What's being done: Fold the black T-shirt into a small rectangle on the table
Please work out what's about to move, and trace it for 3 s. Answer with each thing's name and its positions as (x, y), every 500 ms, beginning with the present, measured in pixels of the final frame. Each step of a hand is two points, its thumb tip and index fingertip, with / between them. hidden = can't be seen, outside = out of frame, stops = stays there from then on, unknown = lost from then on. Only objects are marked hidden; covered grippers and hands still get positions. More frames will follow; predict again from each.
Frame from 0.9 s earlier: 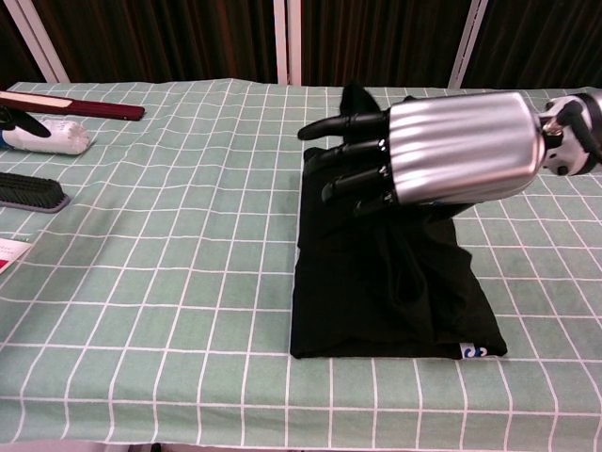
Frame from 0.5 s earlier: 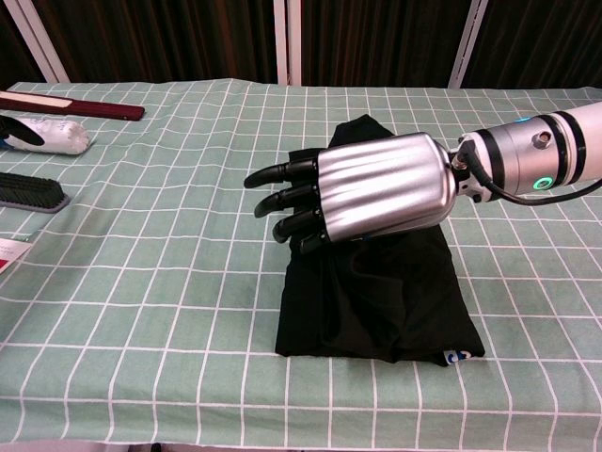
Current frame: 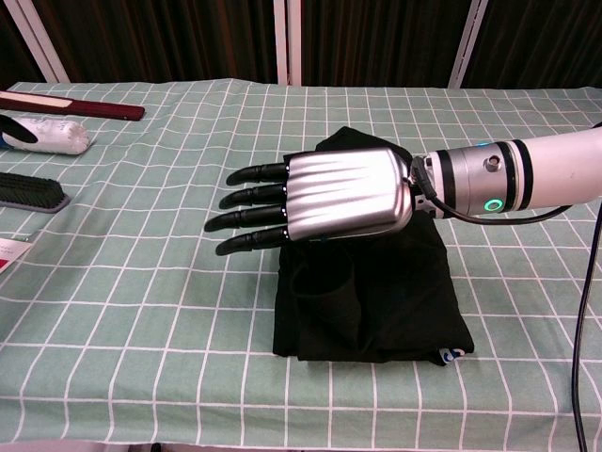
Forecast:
right robot hand: (310, 205)/(227, 181) (337, 202)/(265, 151) (368, 273)/(302, 233) (362, 325)/(306, 292) (373, 189)/(328, 164) (336, 218)/(303, 196) (501, 108)/(450, 40)
left robot hand: (37, 140)/(2, 134) (25, 132)/(0, 124) (30, 134)/(0, 126) (26, 141)/(0, 132) (15, 125)/(0, 119) (9, 128)/(0, 121) outside

